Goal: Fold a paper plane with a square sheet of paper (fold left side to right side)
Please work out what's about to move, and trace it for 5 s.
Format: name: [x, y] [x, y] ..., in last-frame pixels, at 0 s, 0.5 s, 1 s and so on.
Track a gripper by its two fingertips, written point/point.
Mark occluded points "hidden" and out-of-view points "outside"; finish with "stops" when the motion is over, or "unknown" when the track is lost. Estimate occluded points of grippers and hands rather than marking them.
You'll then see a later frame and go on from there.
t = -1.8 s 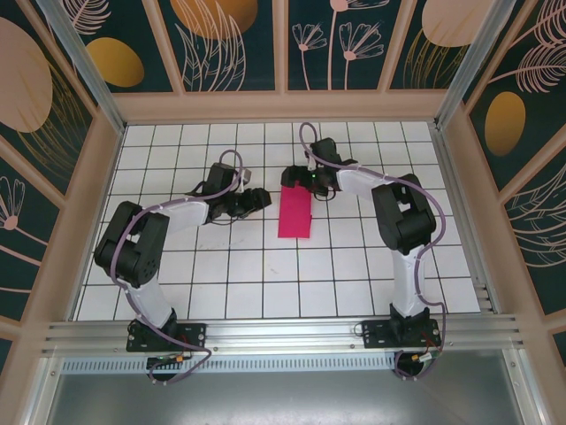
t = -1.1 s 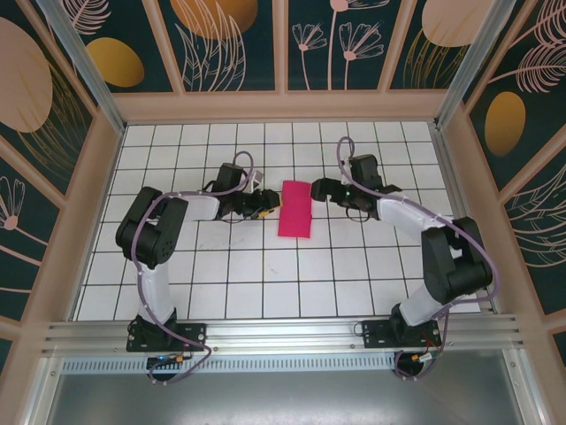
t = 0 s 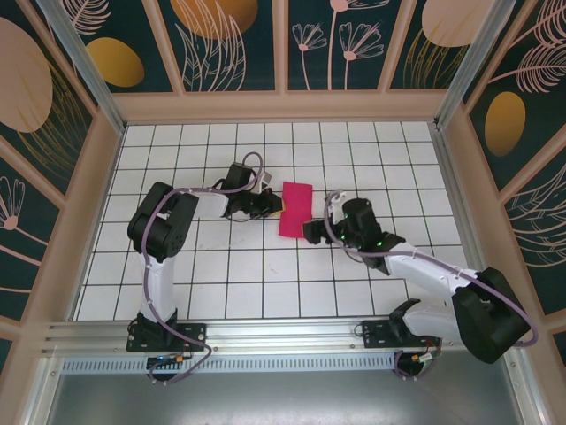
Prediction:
robot's left gripper: [284, 209]/[285, 208] [285, 208]/[285, 208] [284, 209]/[285, 209] [284, 210]/[285, 210] [273, 208]/[281, 203] [283, 186]/[288, 184] [295, 200]/[300, 198] stops
robot's right gripper: [306, 223]/[331, 215] [286, 251]/[302, 225] [279, 232]/[286, 220] [284, 229]/[284, 229] [285, 234]/[285, 233] [285, 236]/[285, 235] [287, 236]/[287, 236] [294, 229]/[295, 228] [305, 220]/[305, 220] [309, 216]/[309, 216] [309, 217]/[310, 216]

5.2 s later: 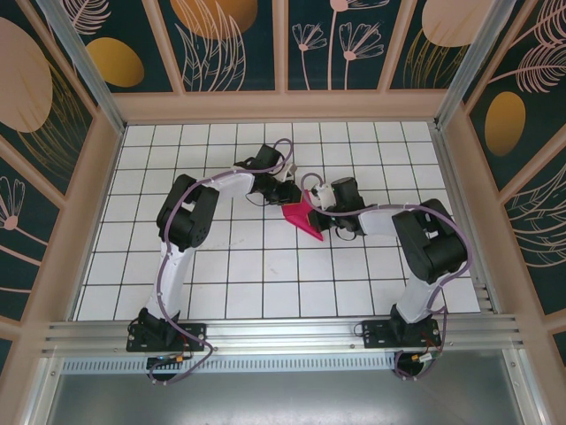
robot's left gripper: [297, 202]/[300, 201] [297, 202]/[301, 201] [283, 191]/[289, 190] [295, 208]/[299, 208] [294, 218]/[299, 217] stops
robot's right gripper: [309, 217]/[309, 217] [309, 219]/[310, 219] [309, 219]/[310, 219] [309, 219]/[310, 219] [309, 219]/[310, 219] [309, 218]/[312, 218] [308, 207]/[314, 206] [302, 229]/[307, 228] [304, 234]/[309, 233] [308, 237]/[313, 237] [316, 242]/[320, 243]

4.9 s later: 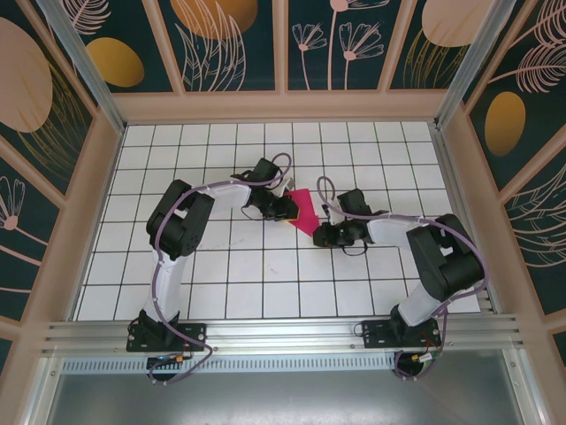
robot's left gripper: [294, 219]/[297, 218] [294, 219]/[297, 218] [294, 219]/[297, 218] [293, 214]/[297, 214] [307, 229]/[310, 229] [305, 230]/[307, 230] [291, 216]/[294, 215] [273, 206]/[280, 204] [270, 208]/[280, 204] [286, 211]/[296, 207] [294, 207]/[300, 205]
robot's right gripper: [314, 241]/[319, 241] [313, 227]/[314, 227] [315, 237]/[315, 237] [315, 238]/[315, 238] [315, 238]/[315, 238] [315, 238]/[316, 238] [315, 237]/[315, 237] [314, 237]/[315, 237] [313, 214]/[324, 216] [312, 219]/[322, 220] [307, 214]/[321, 213]

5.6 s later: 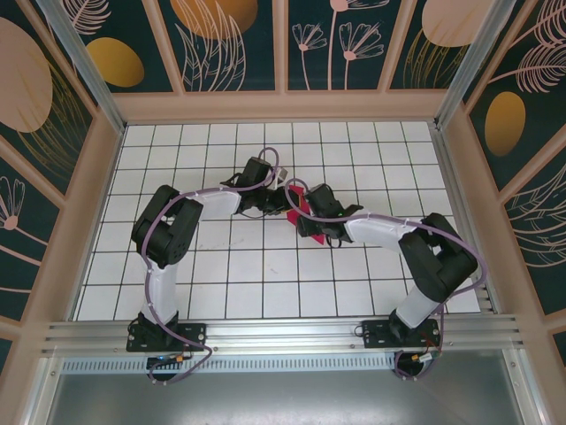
robot's left gripper: [294, 207]/[300, 205] [294, 206]/[300, 204] [289, 205]/[299, 201] [284, 197]/[293, 193] [295, 210]/[302, 208] [298, 214]/[306, 211] stops
robot's right gripper: [303, 224]/[319, 219] [304, 229]/[316, 224] [309, 228]/[313, 227] [310, 230]/[312, 230] [310, 227]/[311, 227] [311, 230]/[312, 230] [309, 230]/[312, 230] [307, 229]/[312, 230] [313, 214]/[320, 216] [310, 217]/[313, 218] [313, 218]/[314, 218]

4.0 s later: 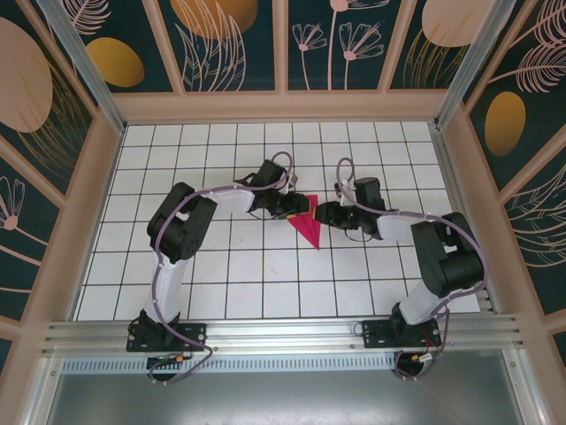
robot's left gripper: [298, 213]/[308, 210] [299, 213]/[308, 210] [298, 213]/[308, 210] [298, 213]/[308, 210] [298, 213]/[308, 210] [297, 211]/[306, 209] [307, 201]/[314, 199] [305, 206]/[313, 204] stops
robot's right gripper: [313, 214]/[320, 216] [310, 217]/[313, 218] [313, 218]/[314, 218] [316, 220]/[316, 220] [317, 220]/[317, 220] [317, 220]/[317, 220] [317, 220]/[317, 220] [317, 220]/[317, 220] [318, 211]/[323, 213] [302, 220]/[307, 221] [304, 232]/[308, 233]

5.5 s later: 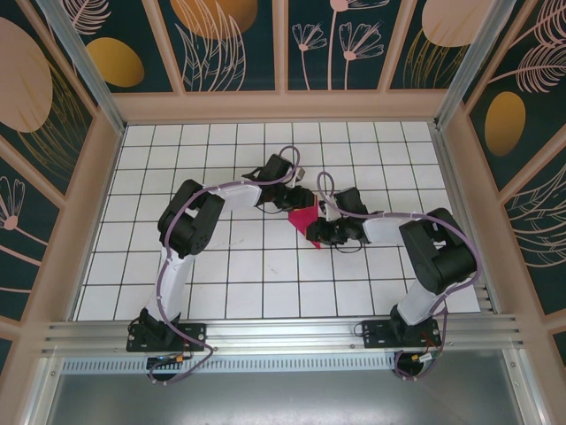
robot's left gripper: [305, 206]/[313, 204] [305, 206]/[313, 204] [305, 206]/[313, 204] [305, 206]/[313, 204] [303, 203]/[311, 201] [293, 186]/[300, 183] [278, 183]/[286, 181] [305, 215]/[312, 213] [312, 219]/[319, 218] [311, 218]/[318, 217] [304, 205]/[311, 203]

